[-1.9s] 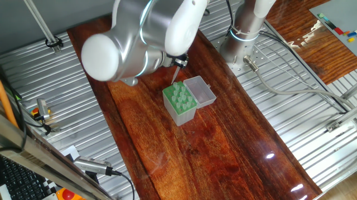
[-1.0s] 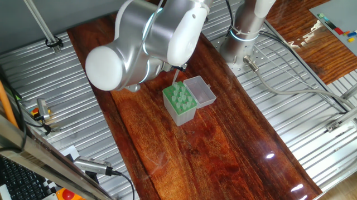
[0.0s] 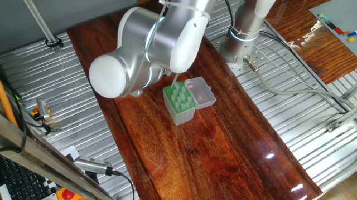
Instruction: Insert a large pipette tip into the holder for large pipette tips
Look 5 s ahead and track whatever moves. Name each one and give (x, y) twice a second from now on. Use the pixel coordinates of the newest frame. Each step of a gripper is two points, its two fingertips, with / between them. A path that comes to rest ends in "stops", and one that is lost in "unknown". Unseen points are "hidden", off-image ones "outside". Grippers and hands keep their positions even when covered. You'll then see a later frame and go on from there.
gripper: (184, 59)/(182, 58) (185, 60)/(181, 58) (182, 56)/(178, 54) (180, 52)/(176, 50) (180, 52)/(175, 50) (180, 51)/(171, 46) (179, 47)/(170, 43) (177, 47)/(170, 43) (176, 47)/(172, 44) (177, 49)/(170, 43) (178, 47)/(170, 42)

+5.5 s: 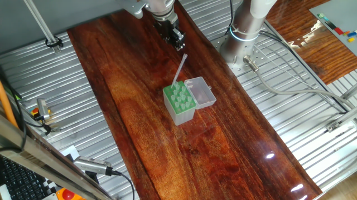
gripper: (177, 48)/(170, 43) (179, 53)/(171, 48) (181, 59)/(174, 53) (182, 60)/(175, 55) (182, 60)/(174, 55) (182, 60)/(174, 55) (181, 62)/(174, 57) (181, 63)/(174, 58) stops

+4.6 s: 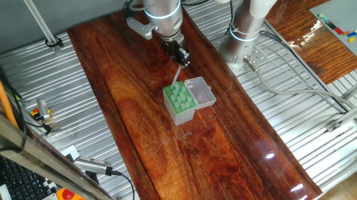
gripper: (182, 65)/(175, 60) (182, 65)/(175, 60) (181, 64)/(174, 60) (182, 65)/(174, 61) (186, 72)/(179, 66) (185, 70)/(178, 65) (181, 66)/(177, 64) (181, 67)/(178, 64) (182, 69)/(181, 68) stops

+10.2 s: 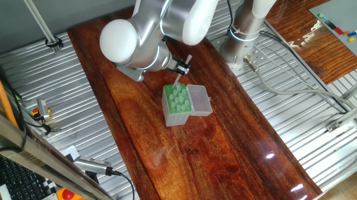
large clear pipette tip: (182, 71) (181, 70) (181, 70) (180, 69) (178, 67) (178, 66) (178, 66) (178, 66) (177, 65) (176, 62) (175, 61)
gripper: (184, 67)/(182, 67) (183, 67)/(182, 66) (183, 67)/(182, 66) (182, 66)/(181, 65) (181, 63)/(179, 62) (180, 61)/(179, 60) (181, 61)/(180, 60) (181, 61)/(179, 60) (180, 59)/(178, 59) (178, 57)/(177, 56) (178, 56)/(176, 55)

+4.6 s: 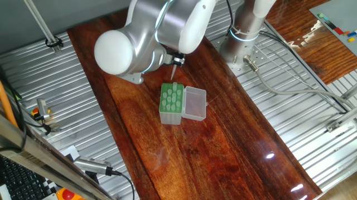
gripper: (178, 56)/(177, 56) (177, 55)/(176, 55) (177, 52)/(175, 52) (176, 52)/(174, 51) (177, 50)/(175, 50) (178, 49)/(176, 49) stops

